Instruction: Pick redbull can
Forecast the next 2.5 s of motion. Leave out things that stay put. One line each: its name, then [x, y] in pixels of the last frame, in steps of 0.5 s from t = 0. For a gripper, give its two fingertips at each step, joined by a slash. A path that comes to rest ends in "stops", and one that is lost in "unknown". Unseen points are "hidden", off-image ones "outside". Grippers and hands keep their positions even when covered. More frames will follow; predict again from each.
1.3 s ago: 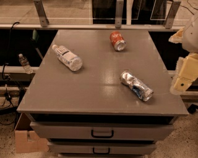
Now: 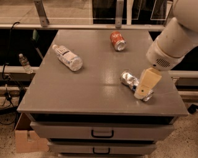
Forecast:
crushed silver and blue Red Bull can: [137, 85] [137, 85] [137, 85] [137, 84] [138, 80] [138, 77]
robot gripper: [138, 97]/[150, 58] [134, 95]/[144, 65] [130, 93]/[139, 73] [128, 90]/[135, 77] [129, 85]/[133, 74] [130, 81]/[131, 72]

